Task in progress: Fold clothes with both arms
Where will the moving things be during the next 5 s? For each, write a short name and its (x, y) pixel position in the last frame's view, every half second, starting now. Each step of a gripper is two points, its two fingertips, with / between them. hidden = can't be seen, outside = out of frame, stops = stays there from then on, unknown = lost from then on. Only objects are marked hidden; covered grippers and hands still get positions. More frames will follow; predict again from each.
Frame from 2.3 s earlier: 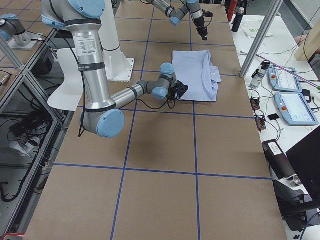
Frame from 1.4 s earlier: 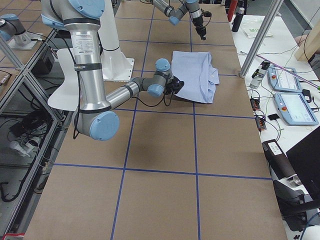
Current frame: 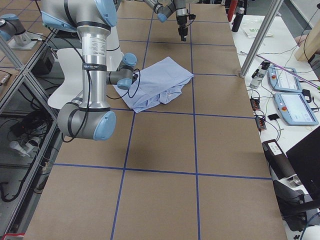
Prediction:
light blue shirt: (155, 84) (155, 84) (156, 83) (159, 82) (161, 80) (168, 78) (174, 76) (180, 74) stops
robot's left gripper: (183, 42)/(185, 42) (170, 54)/(172, 55) (166, 58)/(169, 59) (167, 59)/(168, 59) (178, 56)/(178, 56) (201, 55)/(201, 55) (207, 55)/(208, 55) (199, 45)/(202, 45) stops
robot's right gripper: (120, 78)/(116, 82) (149, 75)/(141, 84) (161, 76)/(153, 85) (162, 76)/(154, 85) (162, 77)/(154, 85) (163, 77)/(154, 86) (167, 73)/(159, 82) (162, 71)/(157, 80) (156, 70)/(156, 78) (153, 76)/(155, 80) (152, 78)/(153, 81)

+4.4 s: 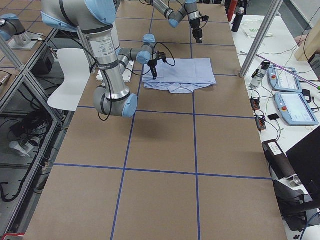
robot's right gripper: (153, 75)/(155, 80) (152, 78)/(153, 81) (153, 80)/(153, 80) (153, 80)/(153, 80) (149, 87)/(149, 87) (148, 84)/(148, 88) (149, 78)/(145, 86) (151, 80)/(143, 86) (150, 82)/(143, 88) stops

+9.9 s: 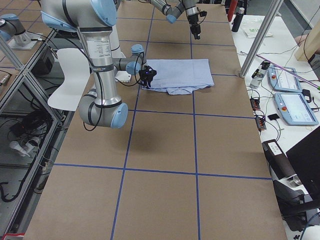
robot's left gripper: (196, 40)/(199, 40) (196, 40)/(199, 40) (195, 39)/(197, 39) (188, 41)/(191, 41) (165, 50)/(169, 49) (150, 57)/(153, 58) (143, 60)/(146, 61) (141, 61)/(144, 62) (143, 61)/(143, 61) (144, 56)/(144, 56) (156, 46)/(156, 46)
robot's right gripper: (150, 86)/(147, 89) (149, 86)/(149, 86) (149, 82)/(149, 82) (148, 83)/(147, 83) (147, 83)/(147, 83) (147, 83)/(147, 83) (147, 83)/(147, 83) (147, 83)/(147, 83) (147, 84)/(147, 84) (148, 82)/(147, 82) (155, 78)/(155, 78)

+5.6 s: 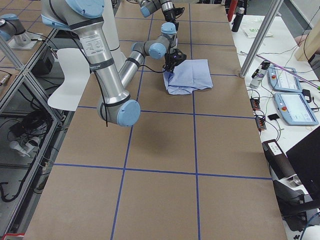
light blue shirt: (186, 74) (190, 73) (194, 73) (196, 73) stops
robot's left gripper: (176, 39)/(176, 39) (190, 41)/(190, 41) (199, 47)/(199, 47) (204, 52)/(204, 52) (205, 53)/(205, 53) (206, 52)/(207, 52) (207, 48)/(212, 48) (207, 43)/(210, 42) (204, 38)/(207, 38) (203, 37)/(207, 37) (201, 34)/(205, 34)
robot's right gripper: (172, 73)/(172, 73) (187, 72)/(187, 72) (200, 76)/(200, 76) (209, 79)/(208, 79) (213, 78)/(213, 78) (216, 77)/(215, 79) (220, 67)/(214, 75) (206, 65)/(201, 73) (199, 65)/(199, 72) (193, 68)/(196, 72) (189, 71)/(193, 73)

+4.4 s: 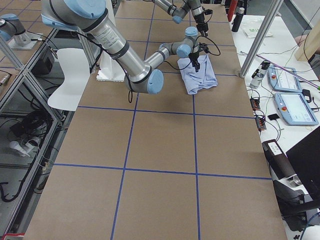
robot's left gripper: (203, 37)/(207, 37) (201, 35)/(205, 34) (201, 33)/(204, 33) (201, 33)/(204, 33) (200, 33)/(204, 33) (200, 33)/(204, 33) (200, 33)/(204, 33) (200, 33)/(204, 33) (200, 33)/(204, 33) (199, 33)/(203, 33) (198, 30)/(200, 30)
robot's right gripper: (194, 67)/(197, 72) (189, 71)/(194, 73) (188, 72)/(191, 73) (191, 73)/(193, 73) (194, 73)/(194, 73) (204, 71)/(204, 71) (213, 74)/(213, 74) (217, 76)/(217, 76) (218, 77)/(220, 77) (221, 78)/(229, 79) (222, 82)/(230, 87)

